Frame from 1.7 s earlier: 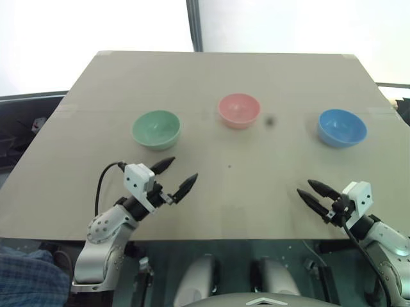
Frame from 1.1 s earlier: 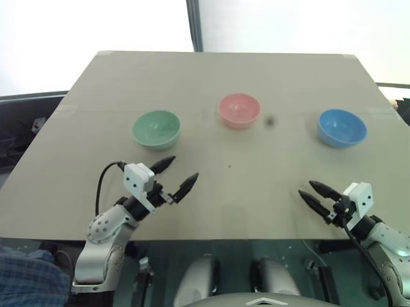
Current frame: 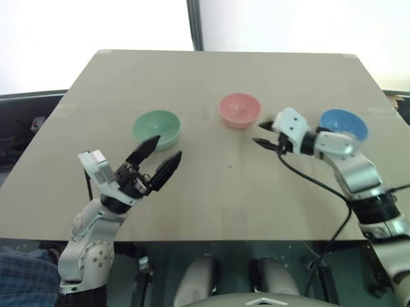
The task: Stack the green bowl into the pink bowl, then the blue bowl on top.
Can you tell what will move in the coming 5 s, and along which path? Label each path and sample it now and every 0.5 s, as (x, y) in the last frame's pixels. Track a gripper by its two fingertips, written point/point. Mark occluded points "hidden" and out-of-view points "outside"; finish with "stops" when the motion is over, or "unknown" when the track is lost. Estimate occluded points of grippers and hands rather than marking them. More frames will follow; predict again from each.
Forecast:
pink bowl: (240, 111) (238, 110) (236, 109) (234, 108) (226, 138) (228, 156) (230, 160) (230, 161) (230, 162) (233, 162) (234, 162)
green bowl: (156, 130) (152, 131) (149, 132) (145, 133) (145, 133) (150, 132) (151, 132) (151, 132) (151, 132) (154, 130) (156, 129)
blue bowl: (342, 128) (338, 127) (334, 125) (331, 124) (332, 124) (336, 126) (337, 126) (337, 126) (337, 126) (341, 127) (343, 127)
left gripper: (160, 135)/(182, 151) (153, 137)/(176, 152) (145, 140)/(170, 154) (139, 141)/(165, 155) (142, 138)/(168, 153) (150, 135)/(174, 151) (158, 131)/(180, 149) (165, 128)/(186, 146) (173, 125)/(193, 143) (162, 129)/(187, 143) (154, 134)/(181, 148)
right gripper: (258, 125)/(252, 139) (250, 122)/(244, 135) (242, 120)/(236, 131) (235, 119)/(230, 128) (230, 151)/(226, 161) (235, 169)/(232, 182) (258, 157)/(251, 173) (285, 138)/(273, 158) (294, 122)/(279, 145) (302, 110)/(291, 137) (308, 102)/(299, 132)

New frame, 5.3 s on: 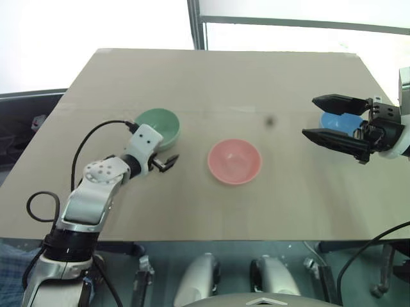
green bowl: (156, 129) (151, 127) (178, 127) (219, 132) (229, 141) (231, 149) (238, 158) (234, 159) (233, 159) (234, 159) (230, 159)
blue bowl: (343, 127) (343, 127) (343, 127) (343, 127) (343, 127) (343, 127) (343, 127) (342, 127) (341, 127) (336, 125) (300, 115)
left gripper: (151, 138)/(179, 155) (157, 130)/(172, 139) (187, 141)/(194, 147) (221, 152)/(225, 160) (228, 163)/(231, 171) (228, 169)/(231, 177) (233, 142)/(231, 171) (219, 108)/(227, 138) (199, 103)/(211, 131) (190, 107)/(202, 134) (186, 110)/(199, 138)
right gripper: (311, 100)/(302, 131) (315, 102)/(304, 132) (320, 102)/(308, 132) (324, 103)/(312, 132) (331, 104)/(318, 134) (334, 106)/(320, 135) (335, 107)/(319, 135) (339, 113)/(322, 138) (338, 123)/(322, 142) (325, 126)/(311, 140) (298, 125)/(286, 136)

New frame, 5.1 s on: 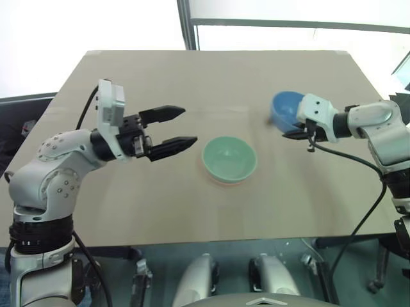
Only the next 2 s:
blue bowl: (293, 113) (260, 130) (232, 156) (233, 156) (236, 155)
left gripper: (186, 110)/(198, 138) (162, 120)/(174, 147) (144, 132)/(156, 157) (147, 138)/(164, 159) (153, 149)/(171, 168)
right gripper: (292, 125)/(281, 135) (257, 136)/(251, 152) (224, 150)/(225, 173) (275, 132)/(270, 151) (331, 157)/(322, 172)

